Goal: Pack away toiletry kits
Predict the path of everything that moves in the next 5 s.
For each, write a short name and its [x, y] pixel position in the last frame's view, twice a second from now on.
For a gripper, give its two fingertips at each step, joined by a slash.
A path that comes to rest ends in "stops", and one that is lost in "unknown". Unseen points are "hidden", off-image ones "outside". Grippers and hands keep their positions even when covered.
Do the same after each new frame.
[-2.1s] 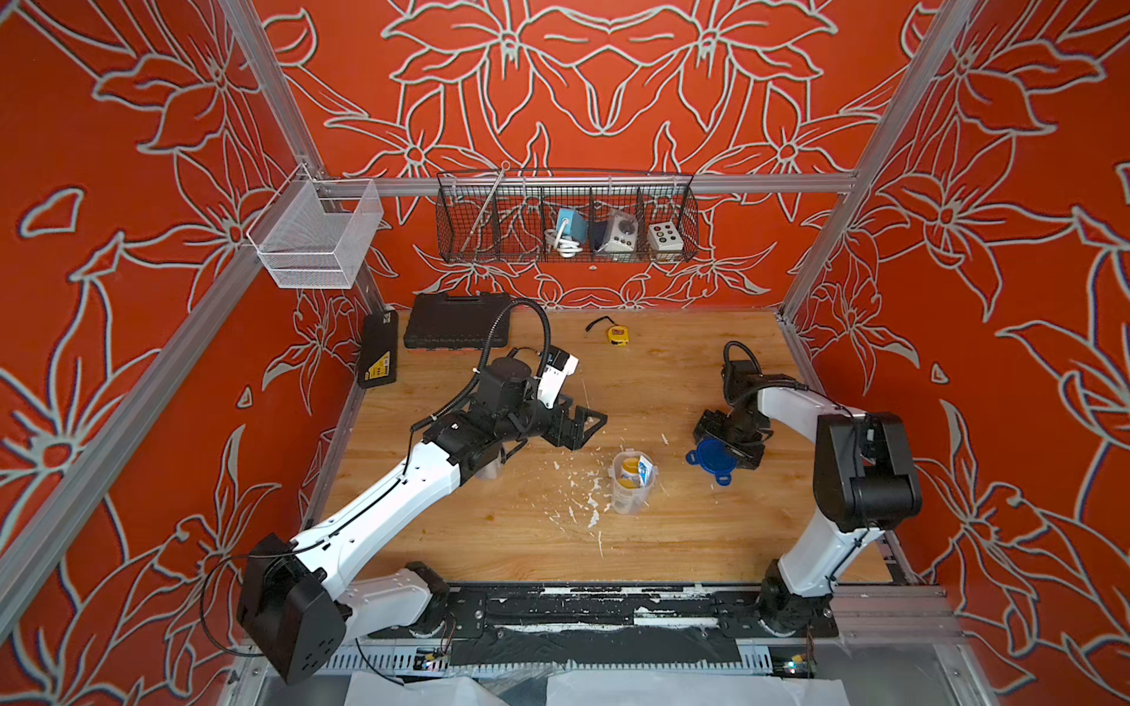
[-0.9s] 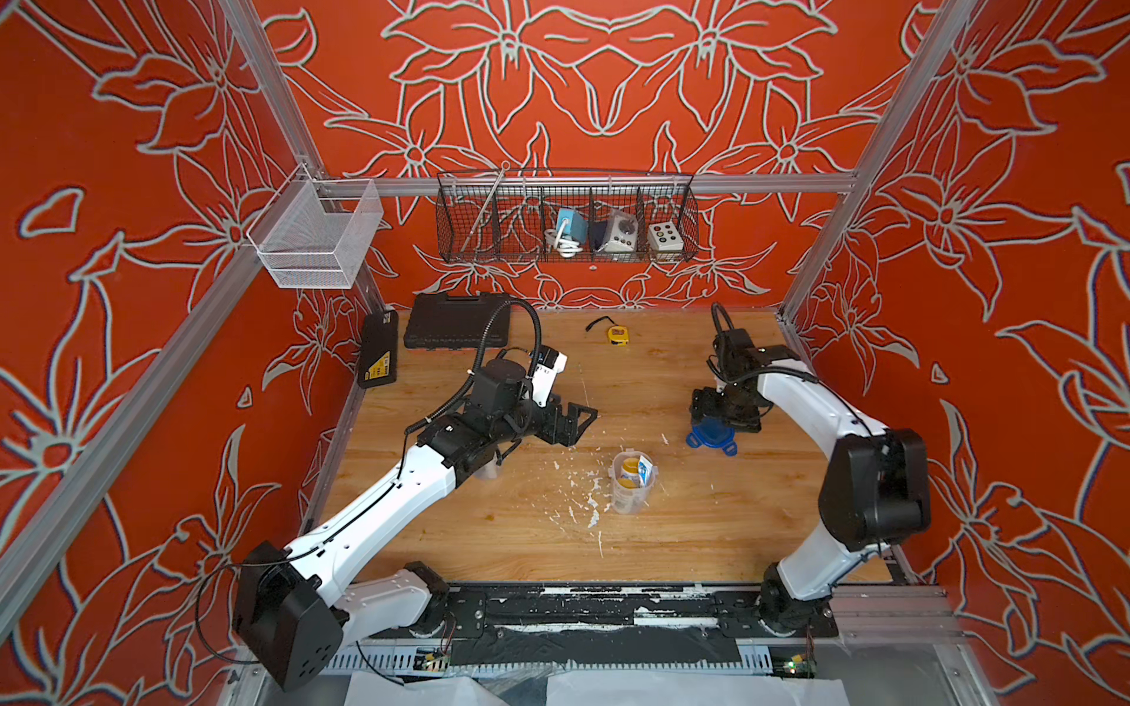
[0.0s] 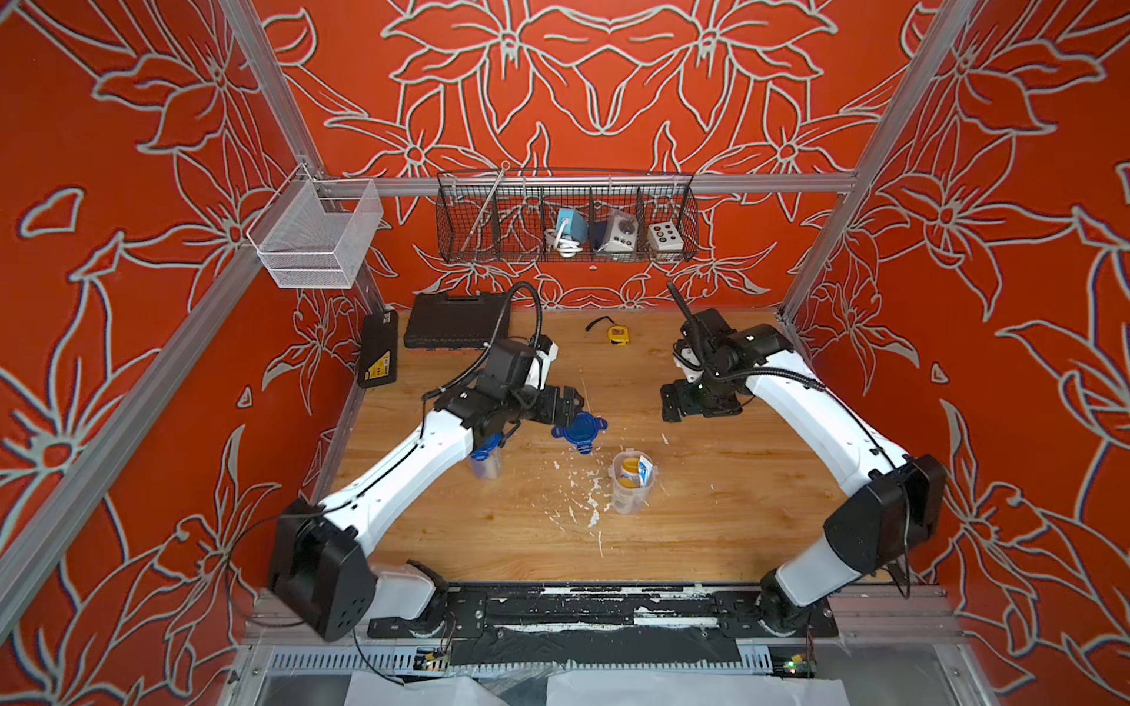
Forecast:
blue clip lid: [579, 429] [579, 429] [579, 429] [578, 430] [579, 431] [576, 419] [579, 411] [622, 445] [629, 466] stops
robot's left gripper: [544, 395]/[582, 403] [555, 411]/[592, 425] [564, 411]/[597, 431] [567, 413]/[599, 435] [570, 420]/[599, 441] [566, 418]/[592, 436] [565, 381]/[598, 399] [611, 430]/[643, 460] [614, 448]/[647, 475] stops
robot's right gripper: [666, 417]/[708, 412] [678, 406]/[723, 408] [682, 416]/[727, 420] [684, 415]/[728, 420] [685, 415]/[730, 420] [690, 411]/[735, 417] [700, 419]/[745, 426] [707, 430]/[754, 439] [718, 431]/[765, 442] stops

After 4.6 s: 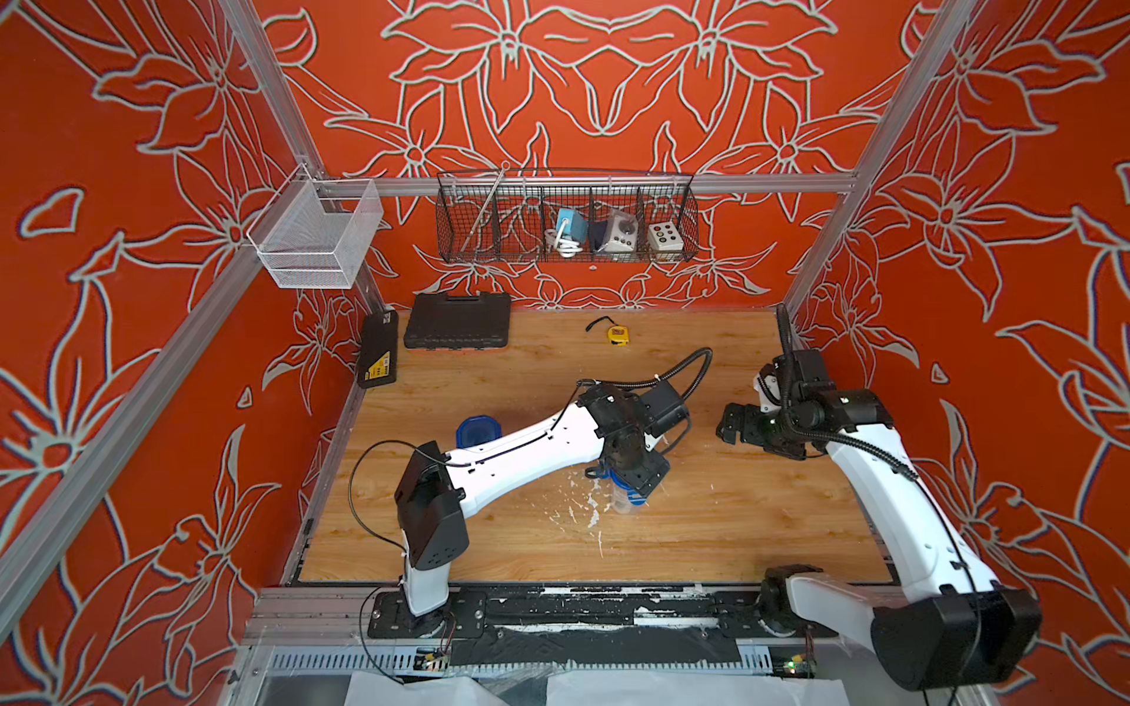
robot's left gripper: [618, 455]/[650, 482] [618, 456]/[649, 483] [624, 457]/[655, 485] [622, 457]/[654, 484] [619, 457]/[651, 484] [618, 458]/[650, 486] [614, 456]/[654, 490] [611, 455]/[652, 489] [579, 459]/[619, 473] [591, 462]/[618, 464] [592, 466]/[618, 468]
robot's right gripper: [719, 431]/[765, 444] [721, 430]/[768, 443] [722, 430]/[769, 443] [723, 430]/[769, 443] [723, 432]/[769, 445] [722, 432]/[768, 446] [722, 432]/[768, 446] [725, 428]/[770, 441] [695, 435]/[729, 444] [657, 459]/[676, 461] [652, 463]/[668, 464]

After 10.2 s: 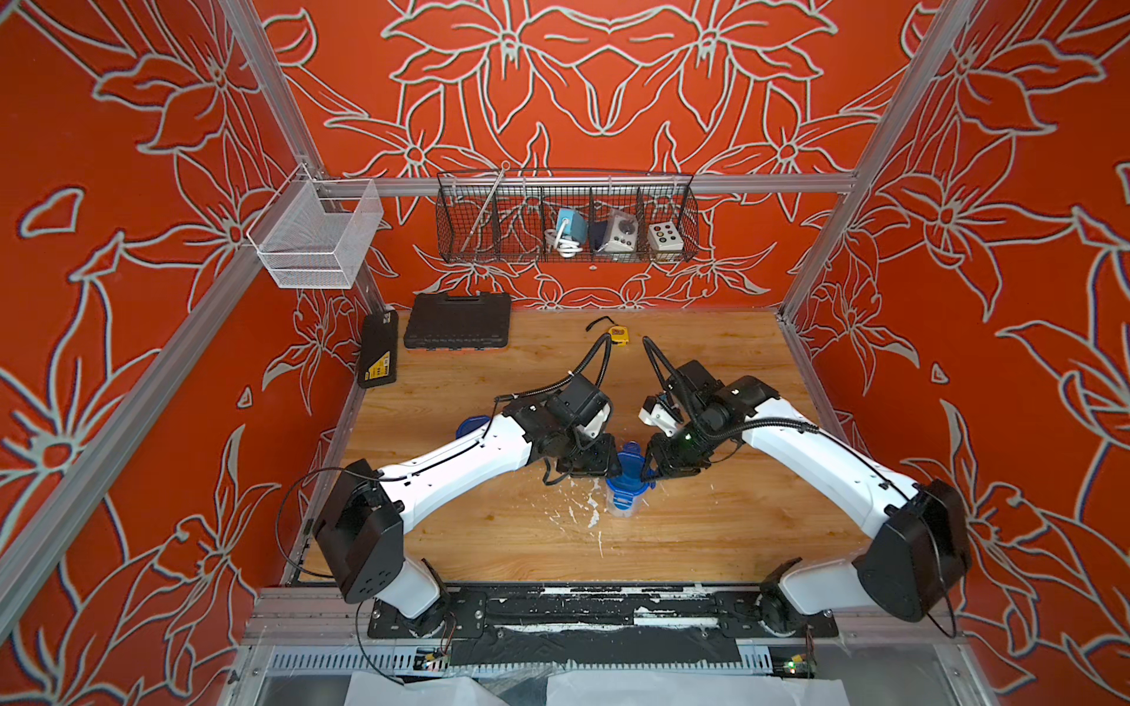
robot's right gripper: [640, 479]/[654, 478] [639, 483]/[653, 482] [637, 482]/[651, 482] [631, 482]/[645, 483] [632, 474]/[647, 473] [622, 445]/[638, 442] [638, 442]/[655, 438] [638, 459]/[653, 456] [637, 460]/[651, 459] stops

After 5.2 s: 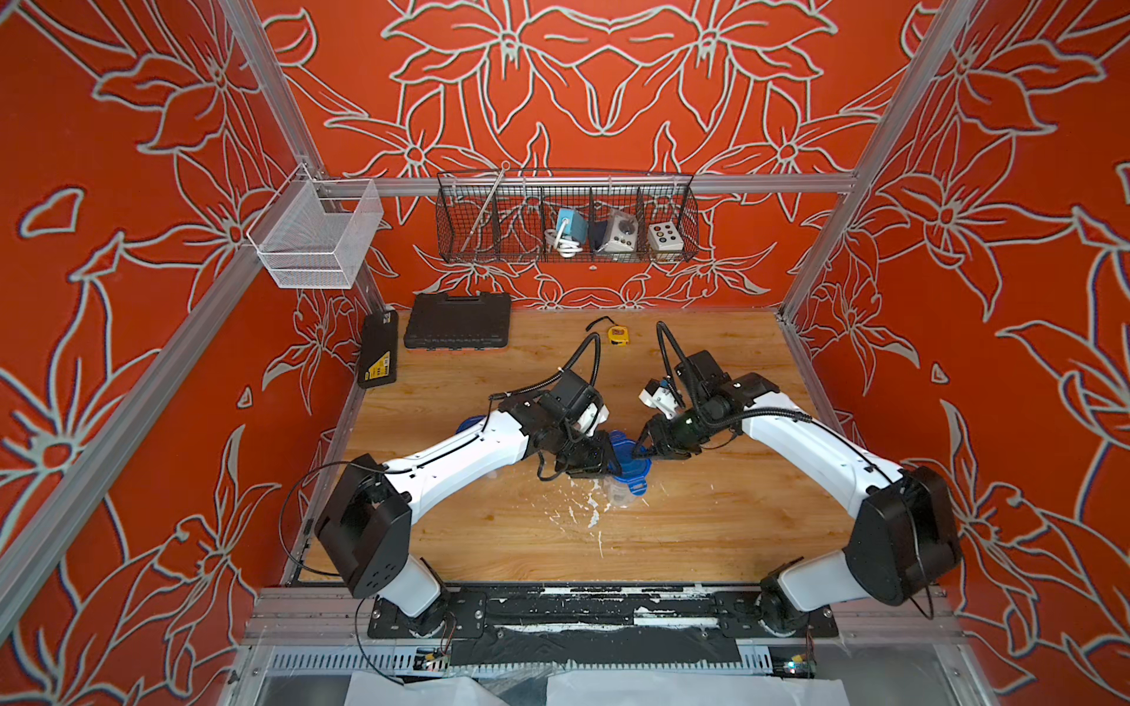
robot's left gripper: [607, 475]/[621, 473] [608, 475]/[623, 472] [593, 465]/[619, 460] [591, 429]/[619, 429] [598, 419]/[625, 419] [597, 420]/[624, 421] [587, 437]/[613, 439] [576, 448]/[602, 449] [573, 443]/[597, 443] [595, 446]/[618, 445] [604, 452]/[628, 452]
robot's right gripper: [631, 456]/[643, 458] [630, 455]/[643, 458] [626, 448]/[646, 449] [656, 474]/[688, 468] [638, 488]/[670, 477] [628, 496]/[662, 479] [635, 495]/[671, 478] [648, 486]/[686, 475] [669, 488]/[702, 481] [664, 477]/[691, 475] [658, 471]/[682, 471]

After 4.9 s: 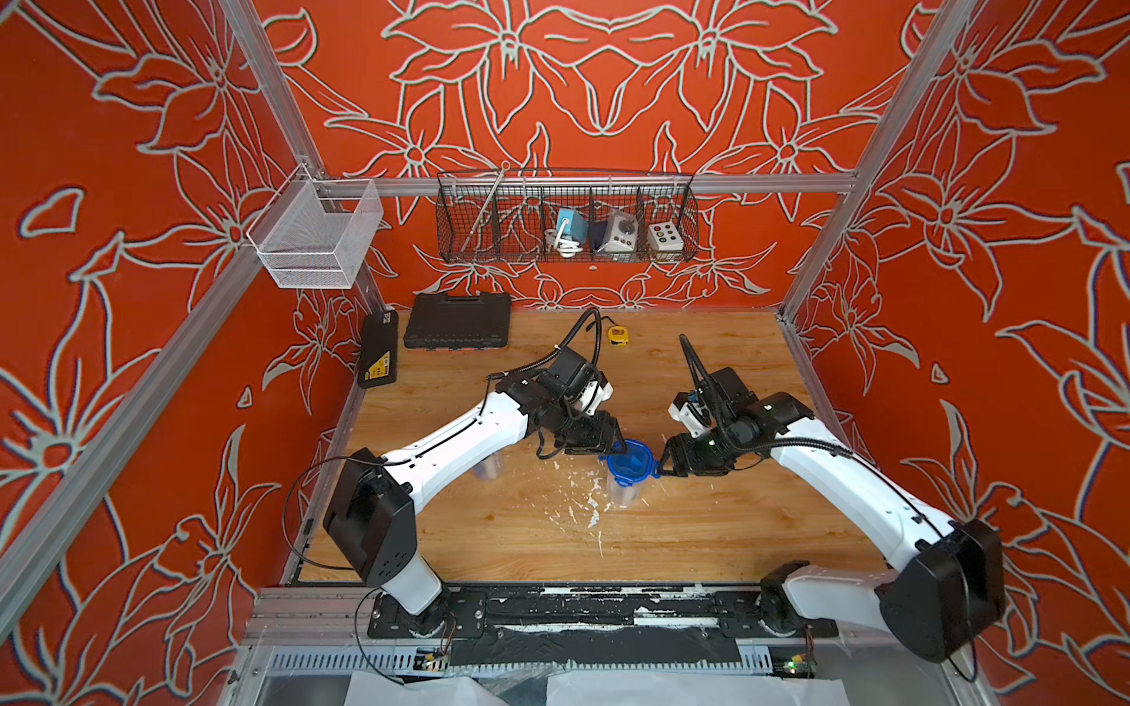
robot's left gripper: [603, 451]/[627, 451] [608, 455]/[631, 456] [609, 459]/[631, 458] [613, 468]/[634, 463] [616, 482]/[638, 476] [607, 466]/[645, 463] [565, 427]/[607, 433] [461, 383]/[509, 383] [418, 376]/[462, 367] [421, 396]/[463, 388] [424, 405]/[466, 398]
robot's right gripper: [659, 470]/[684, 470] [658, 473]/[682, 474] [656, 471]/[679, 472] [655, 469]/[678, 472] [651, 465]/[673, 468] [662, 466]/[691, 471] [694, 425]/[740, 422] [739, 400]/[793, 401] [726, 405]/[773, 401] [718, 390]/[761, 388] [719, 381]/[762, 381]

